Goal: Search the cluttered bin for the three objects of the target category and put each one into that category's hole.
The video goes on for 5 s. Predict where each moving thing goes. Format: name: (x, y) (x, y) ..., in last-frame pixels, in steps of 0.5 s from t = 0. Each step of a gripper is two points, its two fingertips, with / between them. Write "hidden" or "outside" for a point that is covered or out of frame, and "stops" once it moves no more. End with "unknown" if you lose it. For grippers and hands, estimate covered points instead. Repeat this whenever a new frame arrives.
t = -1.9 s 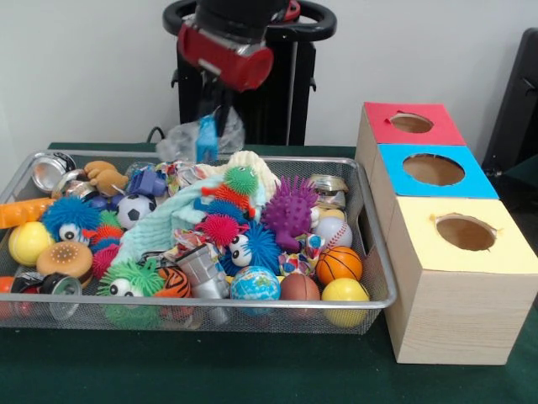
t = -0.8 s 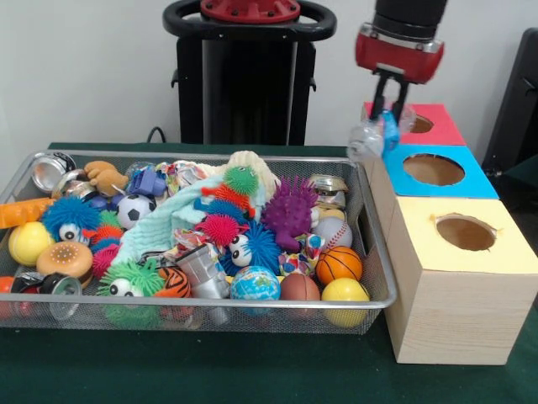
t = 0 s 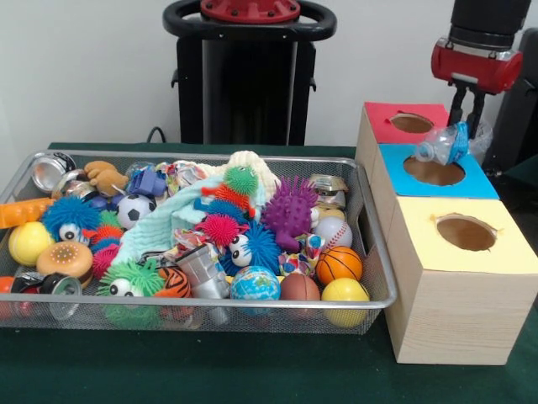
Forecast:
crushed clear plastic bottle with blue label: (454, 143) (442, 156) (438, 165) (443, 164) (446, 161) hidden hidden hidden hidden hidden hidden
gripper: (456, 135)/(453, 134) (446, 148)/(442, 147) (430, 167)/(427, 166) (445, 181)/(420, 170) (466, 153)/(439, 143) (461, 117)/(433, 108) (430, 120)/(404, 110) (371, 127)/(346, 116) (251, 147)/(228, 134) (178, 150)/(155, 138) (151, 178)/(127, 167)

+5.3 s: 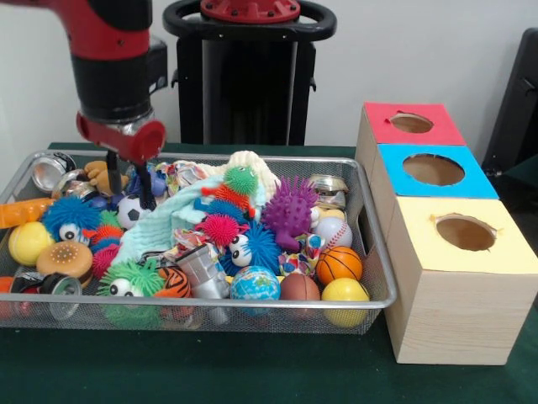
crushed clear plastic bottle with blue label: (139, 176) hidden (139, 176) (139, 176) (148, 173) stops
gripper: (138, 205)/(115, 195) (135, 214)/(113, 205) (144, 190)/(122, 181) (140, 180)/(118, 173) (129, 185)/(107, 178) (131, 185)/(110, 179) (141, 183)/(118, 177) (144, 176)/(121, 170) (161, 166)/(139, 161) stops

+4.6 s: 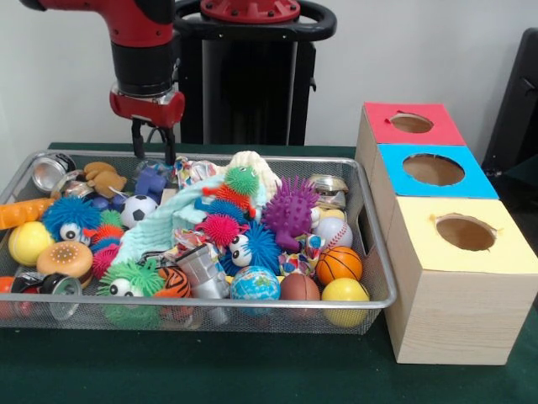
crushed clear plastic bottle with blue label: (150, 173) (150, 173) (149, 177) (145, 182) (140, 187) (138, 190) (135, 192) (131, 193) (130, 196) stops
small soccer ball: (140, 214) (140, 214) (139, 216) (139, 219) (139, 221) stops
gripper: (163, 163)/(140, 158) (164, 164)/(140, 159) (163, 171)/(138, 167) (161, 175)/(137, 172) (158, 181)/(134, 178) (156, 184)/(132, 182) (147, 187)/(123, 184) (140, 187)/(117, 183) (138, 190)/(116, 186) (123, 192)/(123, 192) (124, 192)/(124, 192)

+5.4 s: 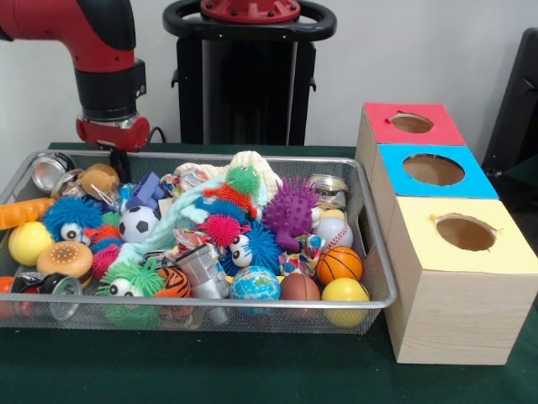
brown plush toy: (98, 180) (86, 185) stops
blue plastic toy block: (147, 190) (147, 190) (147, 190) (147, 190) (147, 190) (147, 190) (147, 190) (147, 190) (150, 195) (154, 200) (154, 198)
gripper: (119, 187)/(119, 187) (91, 162)/(91, 162) (79, 149)/(79, 149) (114, 168)/(114, 168) (161, 184)/(147, 182) (171, 189)/(146, 185) (156, 183)/(130, 178) (115, 170)/(90, 164) (143, 184)/(119, 179) (162, 187)/(138, 183) (156, 185)/(131, 180)

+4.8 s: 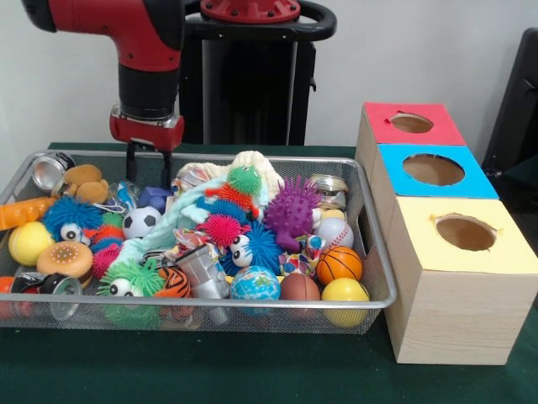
crushed clear plastic bottle with blue label: (125, 195) (125, 196) (125, 196) (124, 198) (126, 203) (135, 204) (152, 197) (157, 199) (155, 197) (148, 194) (150, 194)
brown plush toy: (85, 184) (86, 184) (86, 184) (84, 185) (83, 185) (91, 187) (105, 193) (111, 194) stops
blue plastic toy block: (155, 199) (154, 197) (154, 199) (154, 198) (153, 196) (155, 193) (169, 189) (175, 190) (177, 193) (177, 190) (176, 189)
small soccer ball: (143, 225) (142, 226) (142, 226) (142, 226) (143, 228) (144, 231) (137, 234) (136, 232) (136, 230) (140, 229) (140, 229)
gripper: (157, 187)/(132, 182) (146, 179)/(122, 173) (134, 178)/(110, 171) (118, 186)/(95, 180) (114, 197)/(92, 192) (121, 199)/(100, 195) (149, 203)/(127, 201) (180, 198)/(156, 196) (201, 191)/(175, 190) (200, 199)/(172, 197) (169, 212)/(140, 208)

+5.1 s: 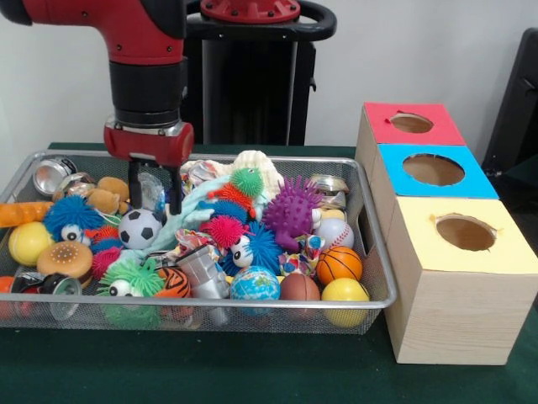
gripper: (165, 213)/(136, 209) (138, 214)/(109, 208) (115, 212)/(88, 205) (113, 207)/(87, 200) (145, 202)/(118, 197) (169, 194)/(142, 191) (177, 181)/(151, 178) (183, 180)/(156, 179) (193, 184)/(167, 184) (195, 174)/(168, 173) (163, 155)/(136, 151)

